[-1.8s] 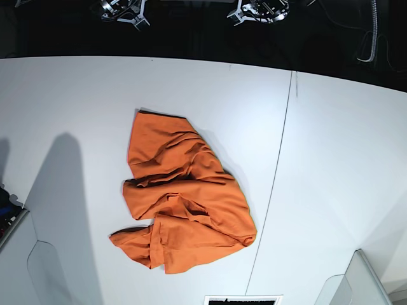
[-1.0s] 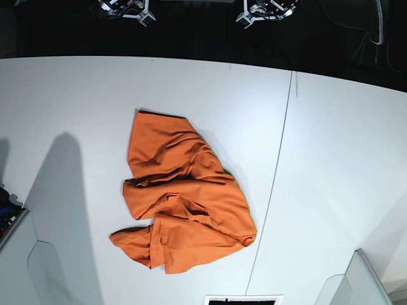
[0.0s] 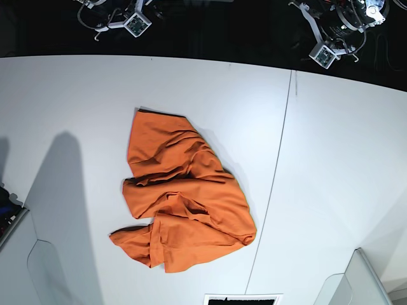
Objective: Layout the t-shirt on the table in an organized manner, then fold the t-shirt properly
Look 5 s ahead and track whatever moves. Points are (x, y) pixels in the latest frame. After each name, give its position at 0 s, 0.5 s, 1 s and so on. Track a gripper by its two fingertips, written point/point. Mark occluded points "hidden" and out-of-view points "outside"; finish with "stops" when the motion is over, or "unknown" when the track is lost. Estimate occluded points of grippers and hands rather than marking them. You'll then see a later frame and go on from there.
orange t-shirt: (184, 197) (184, 197) (184, 197) (179, 190) (172, 173) (172, 173) (172, 173) (172, 176) (179, 168) (188, 159) (190, 156)
robot's left gripper: (297, 60)/(283, 49) (303, 142)/(283, 125) (267, 200)/(250, 187) (237, 231)/(220, 216) (145, 198)/(135, 176) (157, 213)/(147, 192) (150, 199)/(142, 179) (181, 263)/(180, 262) (308, 286)/(307, 286) (362, 225)/(350, 220) (319, 228)/(307, 222)
robot's right gripper: (165, 25)/(149, 39) (163, 142)/(142, 149) (188, 166)/(162, 169) (160, 134)/(154, 135) (153, 118)/(146, 119) (153, 118)/(146, 119) (153, 118)/(146, 119) (144, 118)/(142, 119) (99, 118)/(97, 118) (104, 129)/(88, 129) (107, 176)/(86, 174)

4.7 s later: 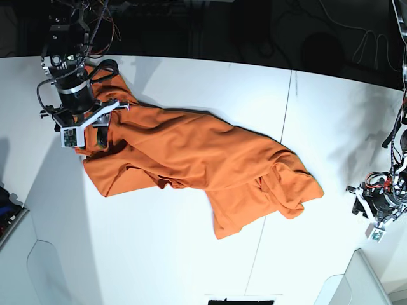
orange t-shirt: (191, 156) (190, 156) (188, 156) (181, 172) (167, 193) (167, 189) (159, 176) (172, 156) (182, 137) (191, 149) (202, 166)
robot's left gripper: (358, 222)/(346, 217) (296, 233)/(282, 225) (284, 217)/(271, 211) (326, 223)/(326, 223) (340, 227)/(339, 226) (282, 234)/(267, 226) (219, 235)/(203, 227) (225, 220)/(210, 211) (245, 229)/(231, 220) (246, 237)/(231, 225) (264, 207)/(250, 198)
robot's right gripper: (101, 153)/(83, 153) (123, 182)/(102, 180) (131, 178)/(122, 177) (117, 217)/(115, 217) (78, 251)/(76, 250) (71, 228)/(69, 228) (78, 171)/(76, 171) (107, 114)/(105, 114) (136, 82)/(111, 93) (109, 131)/(85, 133) (103, 158)/(87, 157)

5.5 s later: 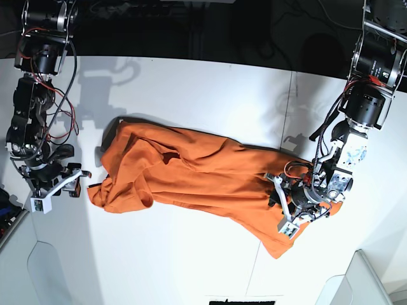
orange t-shirt: (210, 180) (210, 180) (211, 180) (207, 174) (203, 168) (200, 161) (197, 164) (194, 167) (193, 168) (191, 166) (191, 164)
robot's left gripper: (278, 215)/(263, 206) (260, 204)/(245, 192) (263, 199)/(249, 186) (275, 190)/(261, 178) (276, 190)/(262, 178) (282, 207)/(267, 195) (281, 204)/(267, 192) (284, 183)/(270, 173) (282, 182)/(268, 172) (292, 185)/(278, 171) (336, 177)/(320, 170)
robot's right gripper: (73, 201)/(57, 198) (114, 156)/(97, 155) (133, 167)/(123, 166) (108, 142)/(106, 142) (111, 110)/(91, 112) (124, 169)/(104, 168) (136, 169)/(136, 170) (83, 178)/(82, 178) (33, 153)/(17, 146) (103, 122)/(88, 120) (108, 120)/(92, 119)

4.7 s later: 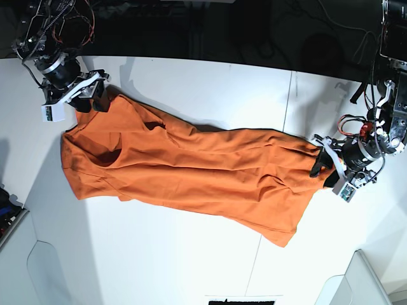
orange t-shirt: (189, 165) (192, 163) (195, 162) (188, 148) (178, 132) (176, 129) (178, 132) (183, 140) (185, 151) (168, 178) (156, 193)
robot's left gripper: (319, 187)/(304, 176) (335, 171)/(319, 166) (331, 171)/(328, 171) (314, 145)/(312, 143) (310, 136)/(306, 132) (309, 138)/(301, 131) (308, 136)/(306, 134) (350, 191)/(349, 190) (367, 222)/(366, 221) (325, 257)/(321, 256) (321, 231)/(308, 228)
robot's right gripper: (101, 116)/(86, 115) (120, 118)/(104, 117) (115, 116)/(113, 116) (86, 95)/(84, 95) (87, 83)/(68, 84) (76, 66)/(59, 66) (92, 70)/(91, 70) (56, 99)/(55, 100) (22, 142)/(21, 142) (45, 221)/(44, 221) (62, 197)/(45, 192)

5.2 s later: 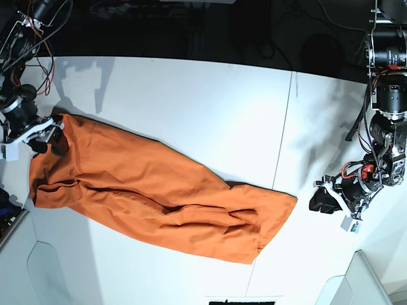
orange t-shirt: (156, 193) (156, 193) (157, 194) (169, 178) (177, 173) (178, 174) (178, 174) (186, 177) (179, 181) (175, 183) (175, 183)
robot's left gripper: (320, 216)/(307, 212) (304, 209)/(291, 205) (284, 206)/(283, 205) (313, 195)/(312, 195) (307, 201)/(304, 199) (333, 199)/(326, 194) (286, 176)/(279, 171) (283, 173)/(276, 168) (284, 173)/(277, 168) (294, 178)/(287, 172) (299, 179)/(289, 171)
robot's right gripper: (59, 159)/(41, 154) (44, 120)/(27, 115) (80, 143)/(68, 141) (73, 129)/(72, 129) (54, 164)/(52, 164) (51, 135)/(39, 132) (63, 122)/(51, 119) (65, 191)/(65, 191) (95, 222)/(75, 216) (97, 180)/(79, 173) (80, 183)/(63, 173)

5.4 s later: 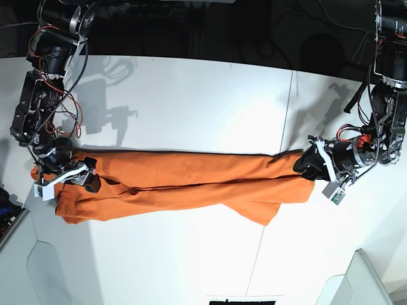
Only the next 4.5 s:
robot's left gripper: (300, 179)/(290, 171) (320, 196)/(309, 191) (308, 178)/(297, 175) (311, 187)/(299, 185) (307, 213)/(307, 213) (310, 215)/(310, 215) (310, 211)/(309, 211) stops
robot's right gripper: (91, 195)/(72, 187) (83, 188)/(65, 178) (84, 186)/(66, 176) (83, 180)/(82, 179) (79, 198)/(78, 198) (80, 200)/(78, 199) (102, 183)/(90, 179) (88, 189)/(76, 184) (78, 191)/(66, 184) (85, 200)/(73, 193)

